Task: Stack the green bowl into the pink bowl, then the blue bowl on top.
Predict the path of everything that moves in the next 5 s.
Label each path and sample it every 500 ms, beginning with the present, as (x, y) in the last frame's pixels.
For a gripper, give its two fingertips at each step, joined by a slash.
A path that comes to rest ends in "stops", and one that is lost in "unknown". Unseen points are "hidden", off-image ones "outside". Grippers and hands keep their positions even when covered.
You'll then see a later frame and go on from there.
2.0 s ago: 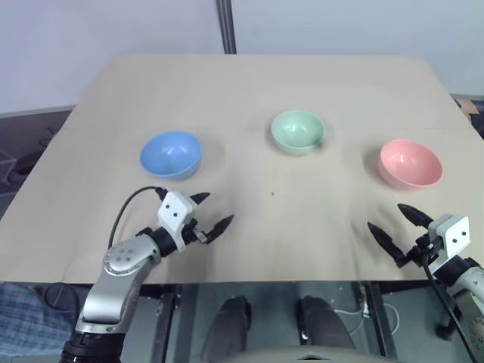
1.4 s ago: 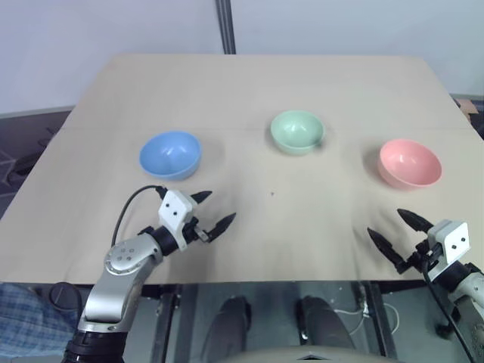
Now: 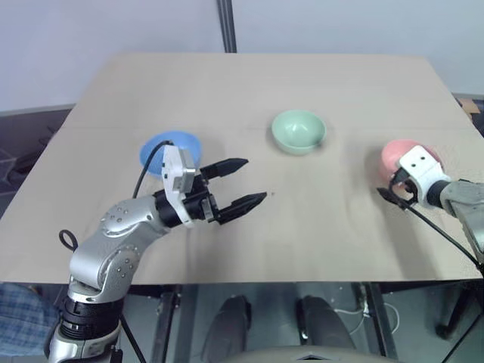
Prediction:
pink bowl: (411, 164) (413, 163) (321, 173) (305, 185) (300, 188) stops
green bowl: (297, 132) (297, 132) (297, 132) (297, 132) (297, 132) (297, 132) (297, 132) (297, 126) (298, 115) (298, 150) (297, 185)
left gripper: (249, 160)/(267, 194) (244, 171)/(262, 203) (241, 174)/(259, 205) (241, 173)/(258, 203) (239, 169)/(257, 198) (227, 155)/(249, 178) (220, 152)/(244, 174) (219, 152)/(244, 174) (219, 152)/(244, 174) (228, 156)/(248, 182) (237, 160)/(253, 190)
right gripper: (398, 173)/(377, 188) (396, 172)/(386, 181) (316, 189)/(303, 198) (299, 194)/(289, 210) (298, 173)/(288, 206) (306, 122)/(290, 155) (291, 121)/(279, 147) (289, 128)/(280, 144) (290, 130)/(282, 138) (290, 159)/(287, 184) (289, 188)/(293, 230)

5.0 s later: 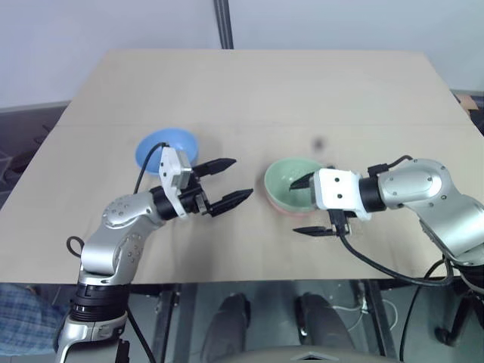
blue bowl: (170, 155) (171, 154) (174, 152) (173, 151) (173, 150) (193, 146) (245, 132) (286, 148) (304, 166) (302, 179) (299, 178)
left gripper: (237, 160)/(253, 190) (228, 158)/(246, 186) (209, 156)/(229, 182) (196, 159)/(215, 178) (190, 166)/(200, 172) (199, 160)/(214, 166) (243, 152)/(256, 164) (276, 169)/(283, 181) (292, 181)/(294, 199) (307, 168)/(289, 207) (253, 126)/(262, 160)
right gripper: (289, 188)/(293, 230) (314, 159)/(305, 201) (361, 155)/(344, 191) (382, 152)/(361, 185) (382, 151)/(361, 185) (382, 154)/(361, 188) (380, 156)/(359, 190) (393, 157)/(372, 192) (399, 160)/(376, 194) (400, 160)/(377, 194) (395, 160)/(372, 194)

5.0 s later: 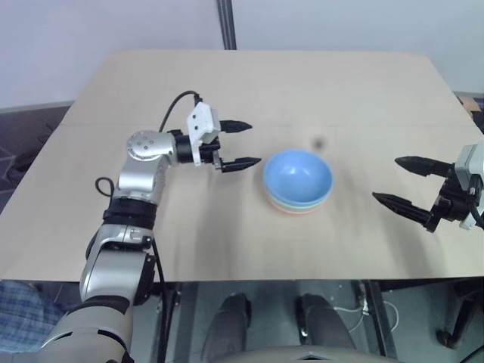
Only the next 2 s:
left gripper: (253, 126)/(262, 160) (196, 136)/(219, 157) (179, 146)/(207, 162) (179, 155)/(208, 169) (179, 164)/(209, 176)
right gripper: (395, 160)/(372, 194) (397, 153)/(371, 181) (397, 159)/(369, 180) (400, 170)/(370, 186) (403, 180)/(371, 193)

